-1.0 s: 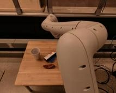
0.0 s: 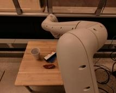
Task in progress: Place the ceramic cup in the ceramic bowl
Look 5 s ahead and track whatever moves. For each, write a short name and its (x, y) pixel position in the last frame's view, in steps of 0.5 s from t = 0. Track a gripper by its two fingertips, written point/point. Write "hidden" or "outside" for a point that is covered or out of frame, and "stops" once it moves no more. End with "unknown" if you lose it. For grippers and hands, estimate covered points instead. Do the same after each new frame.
robot's right gripper: (65, 44)/(57, 37) (65, 44)/(57, 37) (64, 44)/(57, 37) (58, 47)/(50, 41) (54, 51)/(44, 46) (53, 52)/(43, 47) (46, 53)/(35, 50) (45, 54)/(34, 51) (45, 56)/(34, 54) (42, 55)/(35, 55) (38, 54)/(37, 54)

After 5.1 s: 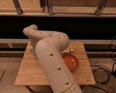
translucent white cup: (35, 53) (45, 52) (54, 50) (63, 51) (63, 52) (68, 55) (67, 58) (68, 59) (67, 58) (66, 56) (66, 55)
robot's right gripper: (38, 53)/(37, 53) (45, 46)/(44, 46) (56, 49)/(56, 48) (67, 53)/(66, 53) (66, 54)/(65, 53) (69, 56)/(69, 56) (69, 59)/(69, 59) (70, 60)/(69, 59) (69, 60)/(68, 59) (68, 57)/(67, 56) (70, 60)/(66, 54)

